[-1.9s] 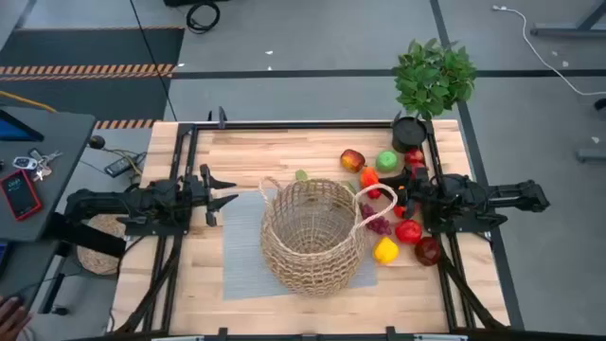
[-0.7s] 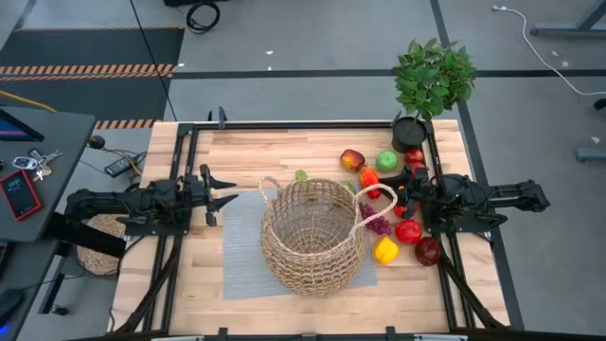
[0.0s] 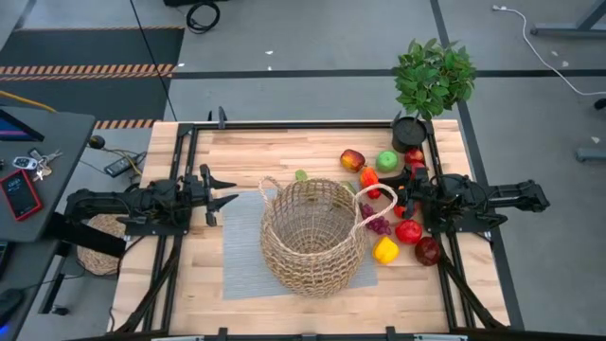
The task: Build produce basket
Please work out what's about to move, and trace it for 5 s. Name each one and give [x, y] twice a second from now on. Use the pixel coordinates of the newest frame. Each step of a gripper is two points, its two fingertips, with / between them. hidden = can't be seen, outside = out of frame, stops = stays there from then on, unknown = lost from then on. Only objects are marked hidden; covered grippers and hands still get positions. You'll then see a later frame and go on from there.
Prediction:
robot's left gripper: [237, 185]/[238, 195] [237, 185]/[238, 195] [237, 185]/[238, 195] [237, 185]/[238, 195] [236, 183]/[238, 192] [236, 182]/[238, 192] [236, 182]/[238, 192] [236, 182]/[238, 192] [233, 177]/[235, 187] [225, 167]/[228, 176] [227, 144]/[233, 152]

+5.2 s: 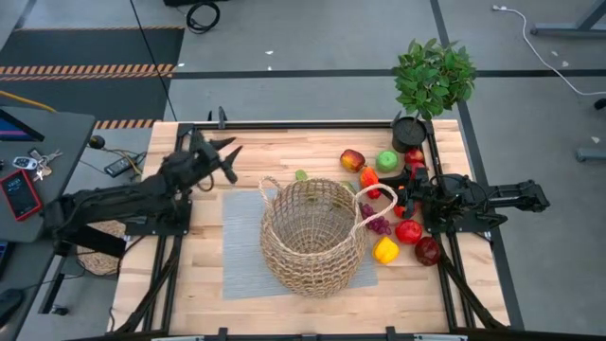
green cucumber: [308, 188] [308, 188] [308, 188] [308, 188] [308, 188] [308, 188] [308, 188] [308, 188] [310, 187] [311, 184] [310, 169]
robot's left gripper: [237, 138]/[244, 146] [262, 133]/[266, 141] [279, 141]/[279, 150] [293, 160]/[286, 173] [302, 164]/[294, 178] [306, 171]/[298, 185] [303, 183]/[297, 192] [310, 175]/[303, 188] [308, 175]/[301, 190] [302, 174]/[299, 184] [302, 165]/[300, 172]

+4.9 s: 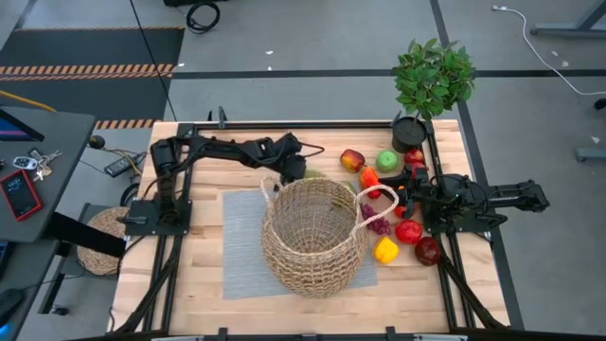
green cucumber: [311, 178] [307, 131] [307, 134] [308, 141] [317, 167] [320, 194] [322, 203] [325, 201] [327, 200] [326, 212] [324, 224]
robot's left gripper: [303, 170]/[301, 177] [296, 127]/[296, 135] [293, 125]/[295, 135] [291, 133]/[296, 143] [302, 168]/[305, 179] [303, 197]/[304, 207] [307, 205]/[307, 215] [312, 192]/[313, 203] [317, 197]/[314, 206] [316, 212]/[310, 219] [314, 214]/[307, 221]

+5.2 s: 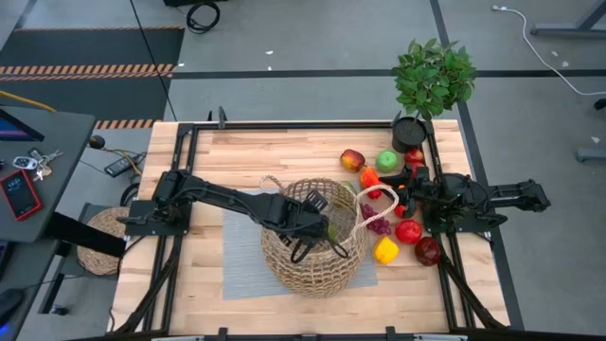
green cucumber: [324, 228] [314, 224] [308, 222] [308, 222] [308, 222] [308, 222] [308, 222] [308, 222] [305, 230] [303, 234] [301, 237]
woven basket: [316, 236] [316, 236] [316, 236] [316, 236] [316, 236] [316, 236] [316, 236] [316, 236] [316, 243] [314, 247] [312, 248]
robot's left gripper: [314, 213]/[306, 221] [319, 191]/[310, 204] [298, 150]/[299, 164] [253, 165]/[257, 175] [248, 196]/[253, 206] [236, 201]/[240, 207] [236, 192]/[238, 194] [238, 187]/[239, 187] [287, 228]/[287, 228] [250, 203]/[250, 203] [239, 196]/[239, 196]
robot's right gripper: [378, 186]/[378, 178] [378, 186]/[378, 178] [378, 186]/[378, 178] [384, 183]/[384, 174] [390, 168]/[394, 161] [378, 148]/[385, 142] [379, 141]/[386, 135] [377, 149]/[380, 142] [389, 159]/[388, 151] [393, 160]/[392, 150] [370, 163]/[371, 153]

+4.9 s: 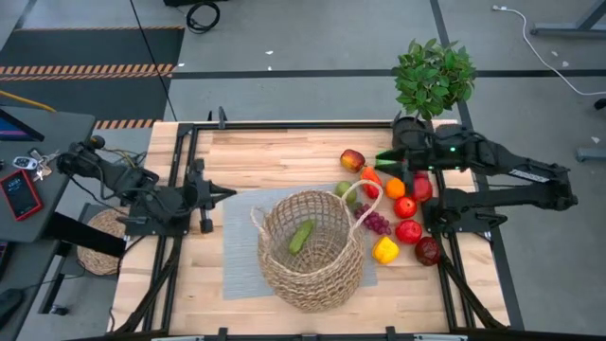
robot's left gripper: [237, 192]/[237, 192] [241, 204]/[241, 204] [239, 212]/[239, 215] [238, 215]/[238, 218] [238, 211]/[238, 214] stops
robot's right gripper: [373, 167]/[374, 158] [375, 167]/[377, 159] [395, 188]/[401, 182] [401, 235]/[405, 227] [396, 265]/[396, 254] [388, 264]/[386, 248] [388, 260]/[382, 243] [387, 261]/[380, 242] [380, 258]/[376, 235] [390, 260]/[382, 236] [389, 259]/[382, 235]

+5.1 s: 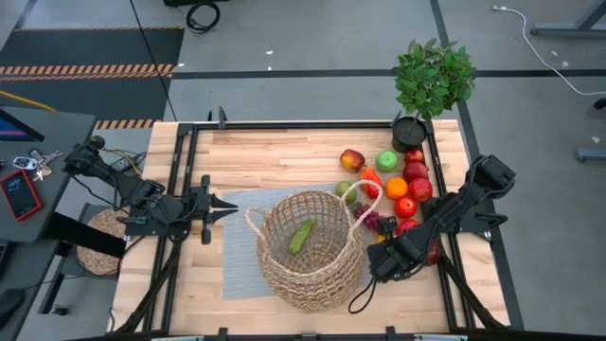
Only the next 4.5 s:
yellow bell pepper: [384, 247] [385, 247] [385, 248] hidden hidden hidden [321, 218] [314, 206] [306, 194] [302, 187]
robot's right gripper: [389, 259]/[383, 235] [392, 258]/[388, 233] [393, 261]/[391, 240] [388, 285]/[384, 262] [369, 286]/[360, 258] [347, 263]/[338, 232] [313, 228]/[305, 201] [308, 198]/[296, 184] [307, 188]/[294, 182] [305, 192]/[294, 178]

